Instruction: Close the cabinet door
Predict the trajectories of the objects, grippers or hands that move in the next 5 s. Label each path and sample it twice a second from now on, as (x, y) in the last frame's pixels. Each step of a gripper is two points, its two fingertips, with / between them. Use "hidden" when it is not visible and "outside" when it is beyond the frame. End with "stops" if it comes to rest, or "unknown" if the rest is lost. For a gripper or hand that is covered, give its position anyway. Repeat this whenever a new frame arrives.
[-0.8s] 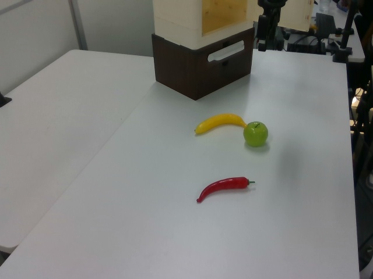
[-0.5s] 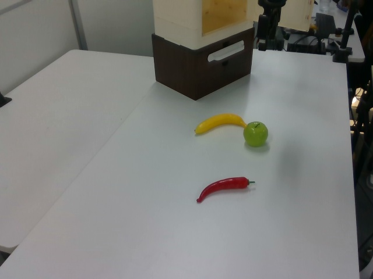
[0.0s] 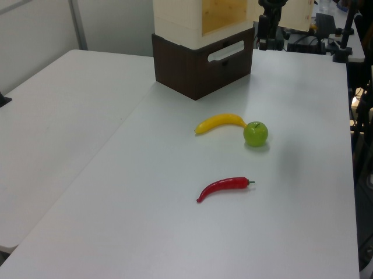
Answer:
cream cabinet door: (284, 5) (284, 5) (284, 5) (284, 5) (284, 5) (284, 5) (284, 5) (273, 7) (250, 8) (226, 7) (226, 7)
gripper: (272, 39)/(264, 50) (269, 46)/(266, 50) (271, 35)/(270, 35) outside outside outside outside outside outside outside (239, 4)/(239, 4)

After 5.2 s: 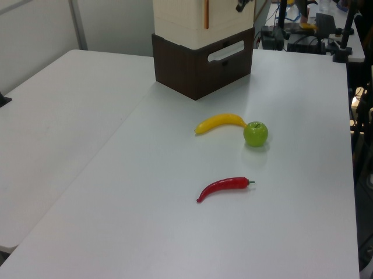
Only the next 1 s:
gripper: (239, 13)/(239, 13) (258, 33)/(258, 33) (268, 33)/(267, 34)

